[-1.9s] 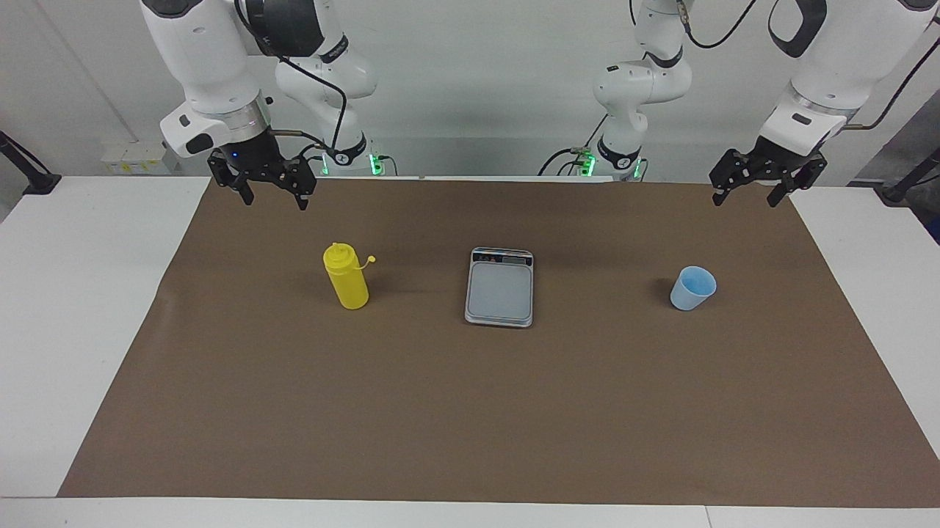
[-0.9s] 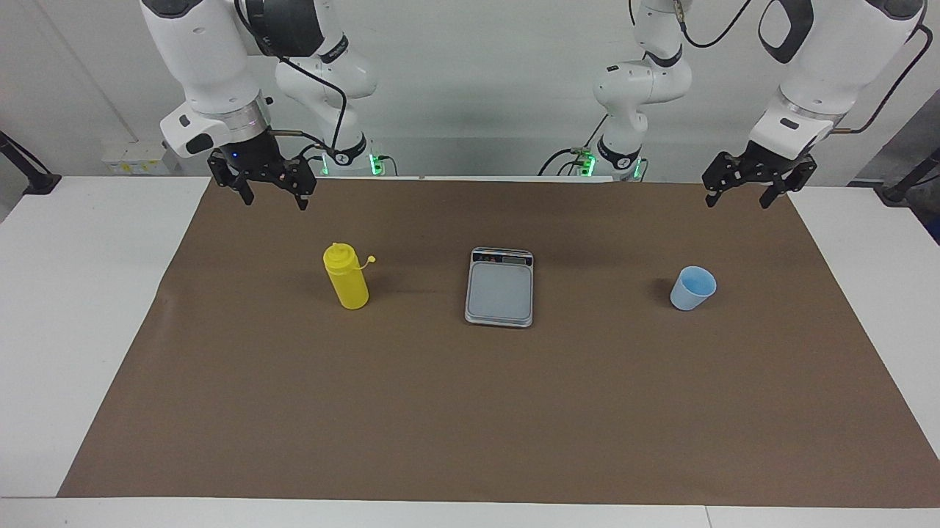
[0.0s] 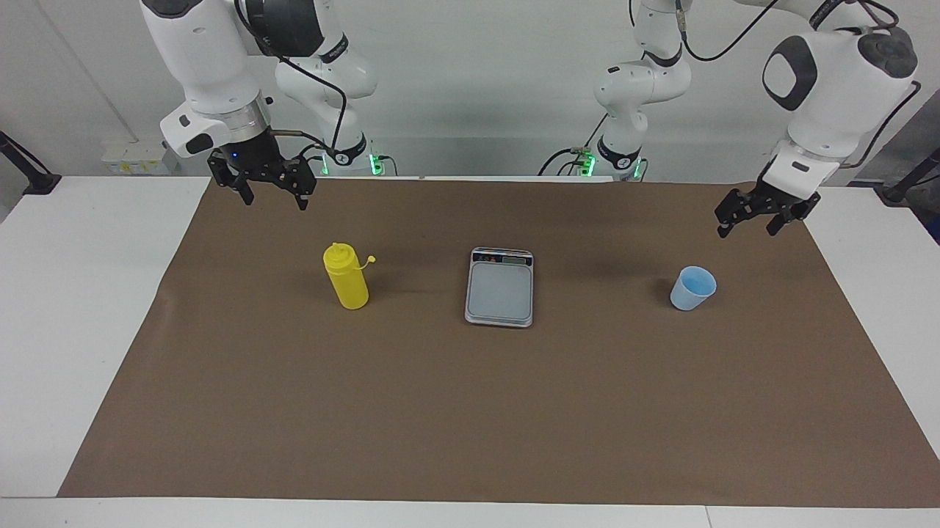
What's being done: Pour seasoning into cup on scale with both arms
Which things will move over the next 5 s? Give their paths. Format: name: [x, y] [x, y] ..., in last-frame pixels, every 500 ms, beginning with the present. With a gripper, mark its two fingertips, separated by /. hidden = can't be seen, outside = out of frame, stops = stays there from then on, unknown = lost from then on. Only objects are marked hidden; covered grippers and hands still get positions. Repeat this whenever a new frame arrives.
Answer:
light blue plastic cup: [693, 287] [693, 287] [693, 287] [693, 287] [705, 277] [678, 266] [553, 256] [514, 268] [500, 278] stops
robot's left gripper: [727, 233]/[773, 230] [714, 268]/[753, 262] [698, 278]/[734, 270] [698, 282]/[715, 278] [720, 279]/[722, 278] [703, 267]/[704, 267] [566, 259]/[568, 259] [522, 274]/[524, 275] [515, 281]/[517, 281] [508, 282]/[526, 283] [537, 267]/[582, 265]

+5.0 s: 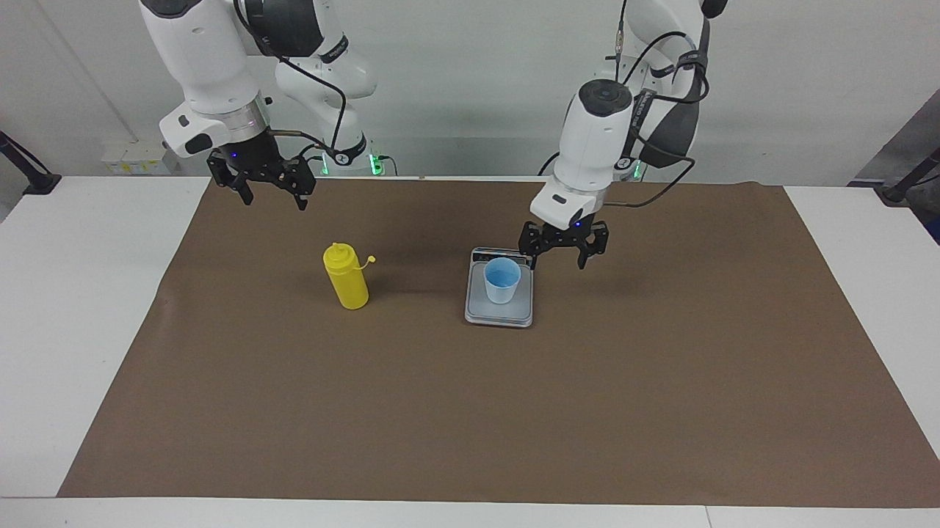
yellow squeeze bottle: [347, 276] [347, 276] [347, 276] [347, 276] [347, 276] [347, 276] [347, 276] [349, 277] [364, 281] [391, 286] [404, 295]
robot's left gripper: [541, 266]/[586, 264] [623, 242]/[673, 241] [686, 232]/[738, 232] [698, 225]/[750, 225] [708, 209]/[762, 210] stops
robot's right gripper: [251, 201]/[302, 206] [249, 201]/[299, 206] [240, 199]/[283, 215] [265, 210]/[288, 236] [278, 237]/[287, 271] [303, 263]/[307, 298] [324, 272]/[327, 306] [343, 271]/[344, 305] [361, 272]/[364, 293] [391, 279]/[394, 300] [410, 287]/[412, 306]

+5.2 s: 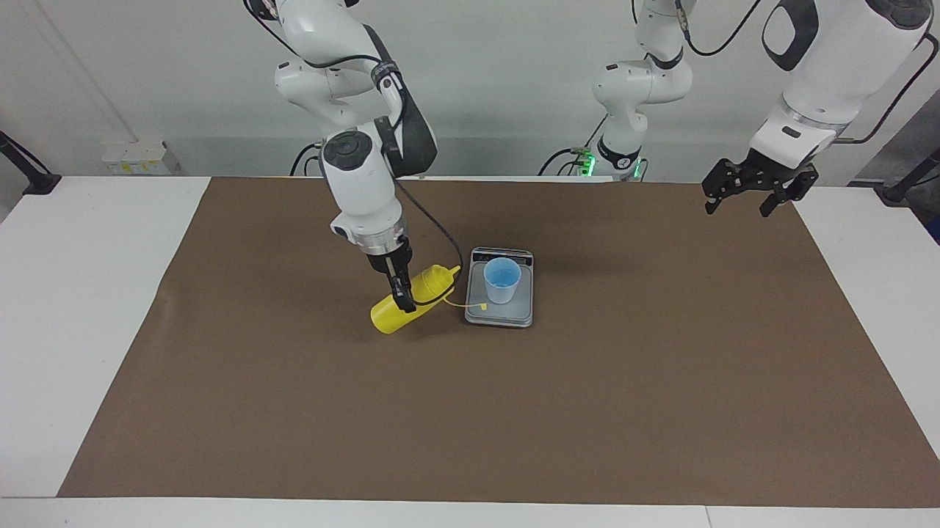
yellow squeeze bottle: [411, 299] [413, 308] [420, 320] [430, 317] [458, 307] [471, 301] [467, 304] [469, 301] [476, 283] [475, 268] [469, 256]
robot's right gripper: [406, 291]/[410, 310] [404, 302]/[413, 318] [411, 307]/[425, 321] [437, 300]/[458, 311] [447, 297]/[470, 307] [459, 294]/[484, 303] [456, 298]/[480, 308] [460, 294]/[482, 304] [467, 269]/[482, 281] [469, 255]/[475, 271] [460, 245]/[462, 265]

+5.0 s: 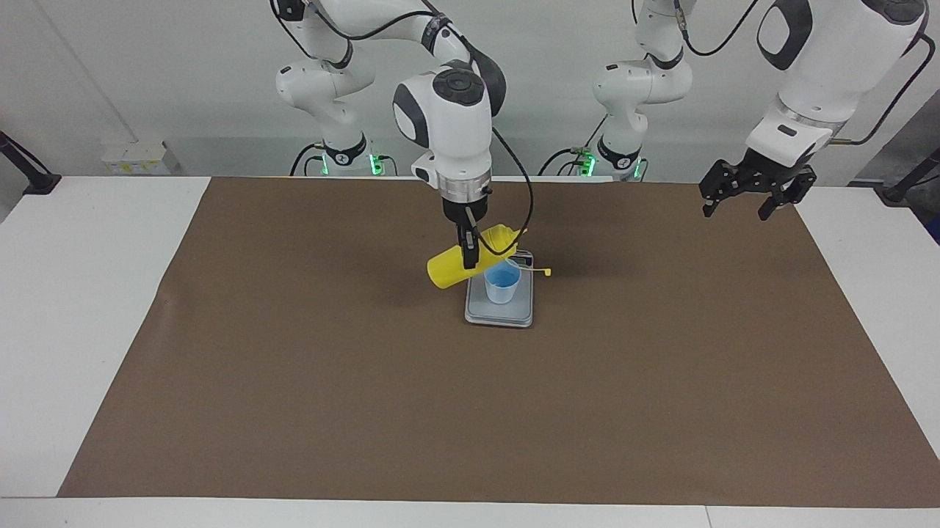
yellow squeeze bottle: [472, 257] [436, 251] [389, 251] [357, 257] [339, 263] [332, 267] stops
robot's right gripper: [461, 245]/[463, 265] [433, 239]/[438, 259] [384, 244]/[387, 264] [345, 253]/[346, 271] [339, 256]/[340, 276] [311, 249]/[311, 280] [268, 233]/[288, 257] [299, 226]/[339, 236] [272, 210]/[321, 215] [255, 196]/[305, 201] [253, 198]/[304, 202]

